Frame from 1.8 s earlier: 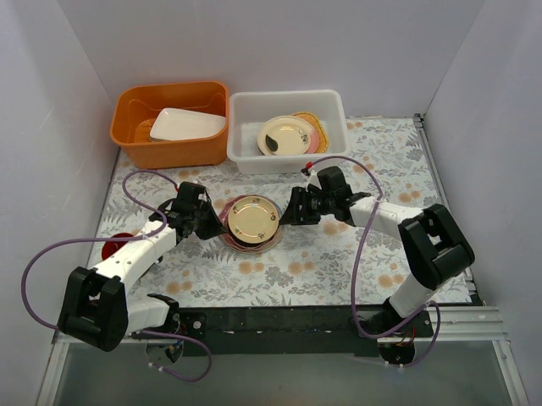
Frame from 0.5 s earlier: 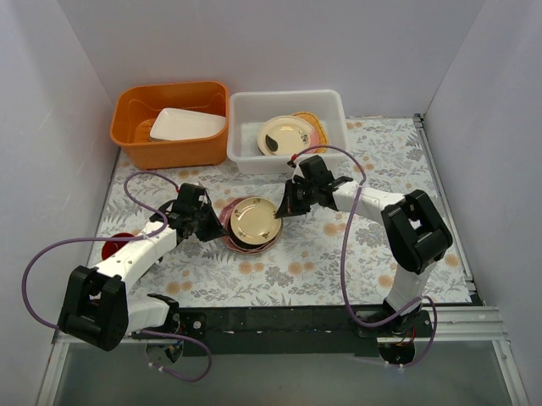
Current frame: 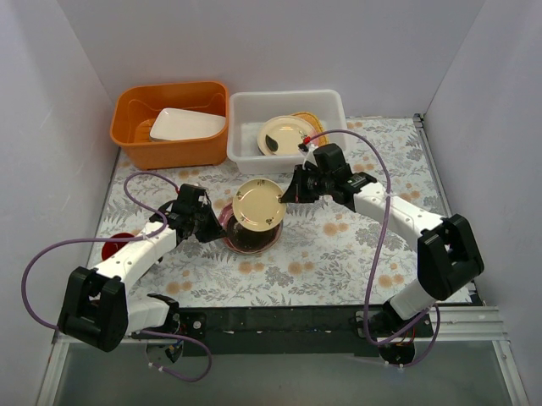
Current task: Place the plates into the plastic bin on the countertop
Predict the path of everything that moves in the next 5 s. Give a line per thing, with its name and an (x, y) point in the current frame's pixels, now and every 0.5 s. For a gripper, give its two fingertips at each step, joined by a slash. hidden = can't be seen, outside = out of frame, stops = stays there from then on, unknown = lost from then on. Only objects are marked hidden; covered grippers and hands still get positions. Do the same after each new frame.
small cream floral plate: (259, 205) (263, 206) (268, 209) (271, 185) (281, 145) (286, 115) (288, 122) (289, 131) (290, 136) (290, 138) (288, 141)
robot's left gripper: (225, 234)/(226, 234) (213, 237)/(237, 224) (212, 235)/(236, 221) (213, 236)/(237, 222) (214, 239)/(238, 225) (214, 244)/(238, 230) stops
robot's right gripper: (283, 199)/(283, 199) (287, 200)/(287, 200) (292, 203)/(292, 203) (296, 181)/(296, 181) (307, 141)/(307, 141) (308, 118)/(308, 118) (309, 124)/(309, 124) (310, 137)/(310, 137) (311, 139)/(311, 139) (311, 142)/(311, 142) (303, 147)/(313, 151)

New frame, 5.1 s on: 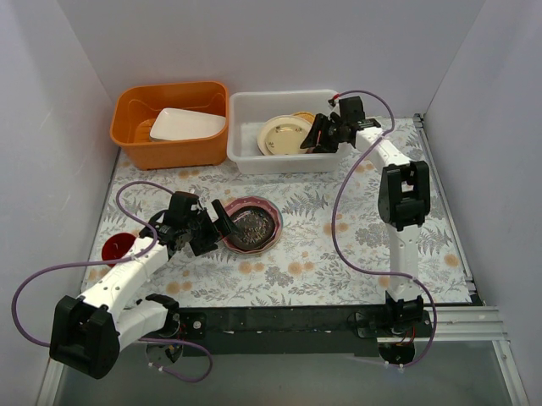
clear glass plate: (252, 226) (252, 226) (252, 226) (252, 226) (252, 225) (254, 227) (253, 226) (253, 221) (255, 214) (258, 204) (262, 187)
robot's left gripper: (217, 246)/(240, 231) (218, 243)/(240, 228) (220, 239)/(238, 228) (224, 238)/(234, 231) (228, 236)/(231, 234) (229, 233)/(231, 232) (229, 228)/(230, 228) (229, 222)/(230, 221) (230, 216)/(231, 215) (232, 207)/(233, 206) (237, 191)/(238, 190)
robot's right gripper: (302, 147)/(313, 152) (309, 116)/(324, 120) (313, 153)/(327, 157) (318, 177)/(332, 180) (324, 175)/(337, 178) (324, 180)/(337, 183) (324, 183)/(337, 186) (323, 188)/(336, 191) (323, 193)/(336, 196) (322, 202)/(338, 207) (322, 210)/(338, 214)

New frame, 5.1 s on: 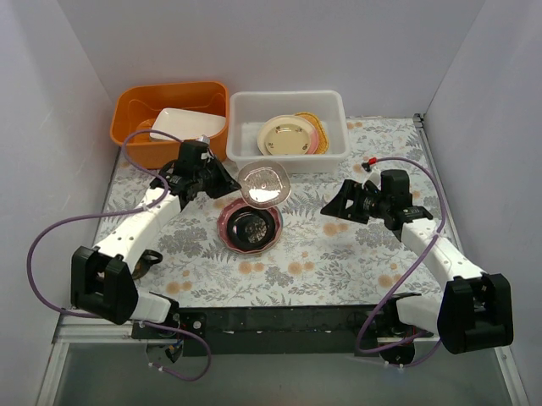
clear glass plate: (263, 184) (273, 156) (280, 138) (286, 122) (287, 128) (287, 135) (286, 136) (286, 139) stops
robot's left gripper: (239, 186)/(240, 186) (250, 154)/(251, 153) (259, 131)/(260, 130) (263, 123)/(264, 123) (264, 131)/(265, 130) (265, 137)/(266, 136) (265, 140)/(266, 139) (256, 150)/(277, 138) (255, 147)/(277, 134) (249, 140)/(272, 126) (237, 156)/(261, 143)
robot's right gripper: (322, 210)/(338, 215) (322, 218)/(339, 222) (322, 225)/(340, 230) (323, 225)/(341, 230) (323, 228)/(341, 233) stops

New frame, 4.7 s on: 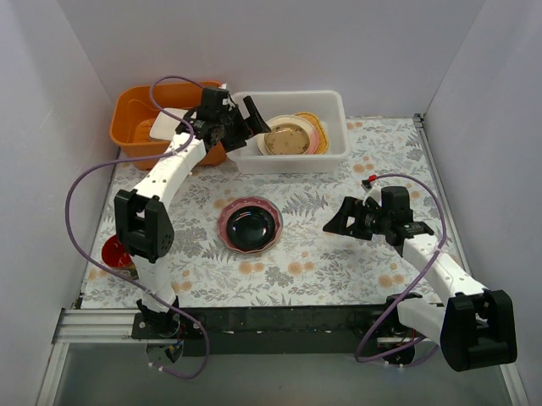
robot's left gripper: (246, 143)/(269, 130) (234, 163)/(258, 149) (225, 205)/(248, 189) (220, 228)/(242, 212) (222, 234)/(239, 222) (224, 235)/(238, 225) (226, 237)/(239, 228) (230, 237)/(239, 231) (234, 235)/(236, 234) stops
robot's right gripper: (324, 227)/(342, 231) (325, 231)/(342, 234) (322, 234)/(340, 238) (319, 237)/(336, 240) stops

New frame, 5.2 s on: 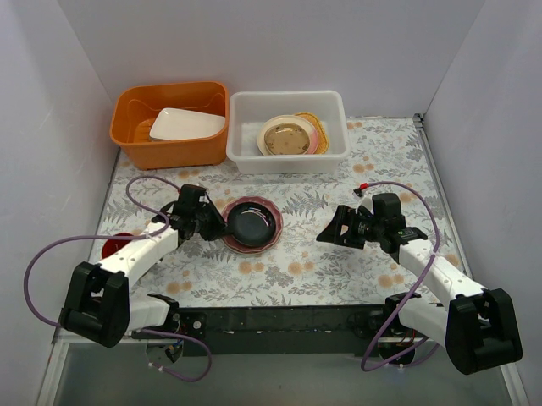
black plate: (252, 224) (252, 219) (253, 206) (261, 179) (271, 150) (279, 132) (282, 127) (283, 128) (284, 132) (284, 137) (285, 140)
robot's left gripper: (231, 231)/(233, 230) (231, 226)/(232, 225) (232, 215)/(234, 214) (241, 188)/(242, 187) (251, 156)/(253, 155) (259, 137)/(261, 136) (263, 131)/(265, 130) (264, 130)/(266, 128) (265, 140)/(267, 139) (266, 140)/(268, 139) (258, 147)/(280, 134)
robot's right gripper: (317, 237)/(333, 241) (317, 238)/(333, 241) (317, 239)/(333, 243) (316, 241)/(332, 245) (316, 246)/(331, 250) stops

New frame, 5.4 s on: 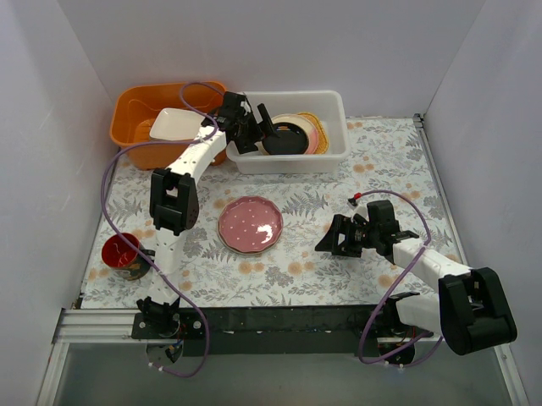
robot's left gripper: (258, 148)/(279, 136) (255, 134)/(278, 120) (240, 151)/(264, 137) (224, 199)/(247, 185) (215, 225)/(238, 208) (213, 242)/(236, 225) (215, 248)/(234, 233) (218, 247)/(230, 237) (222, 245)/(229, 240) (225, 240)/(230, 237) (228, 237)/(230, 236)

